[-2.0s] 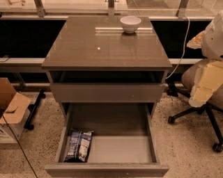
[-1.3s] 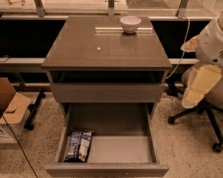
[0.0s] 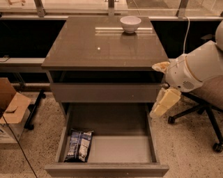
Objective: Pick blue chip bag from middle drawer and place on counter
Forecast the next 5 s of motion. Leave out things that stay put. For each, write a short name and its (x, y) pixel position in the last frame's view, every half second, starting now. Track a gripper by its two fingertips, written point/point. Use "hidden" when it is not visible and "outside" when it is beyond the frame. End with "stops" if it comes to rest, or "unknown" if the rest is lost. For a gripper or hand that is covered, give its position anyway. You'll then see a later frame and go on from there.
robot gripper: (152, 67)/(152, 116) (144, 75)/(144, 122) (133, 87)/(132, 131) (125, 98)/(125, 137) (121, 99)/(120, 137) (115, 105)/(114, 140) (111, 108)/(110, 142) (105, 113)/(104, 145) (97, 121)/(94, 150) (92, 121)/(90, 152) (85, 120)/(83, 151)

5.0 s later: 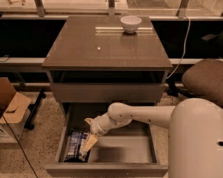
blue chip bag: (79, 146) (79, 146) (79, 146) (78, 146) (77, 146) (76, 146) (78, 147) (86, 145) (101, 133) (116, 111) (123, 79)
robot gripper: (85, 120)/(83, 151) (79, 120)/(79, 150) (78, 121)/(79, 148) (77, 124)/(77, 149) (76, 130)/(75, 147) (78, 131)/(76, 146) (81, 131)/(79, 143) (91, 131)/(89, 142) (107, 119)/(105, 130) (122, 97)/(120, 109) (129, 63)/(126, 77)

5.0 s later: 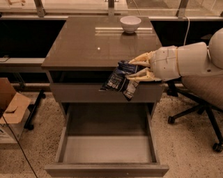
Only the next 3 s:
blue chip bag: (123, 79) (121, 76) (113, 59) (104, 43) (95, 37) (91, 37) (90, 37)
robot gripper: (129, 63)/(126, 77) (128, 60)/(125, 74) (121, 44)/(116, 58) (111, 28)/(106, 42) (101, 21)/(97, 33) (97, 21)/(92, 35) (96, 19)/(89, 43)

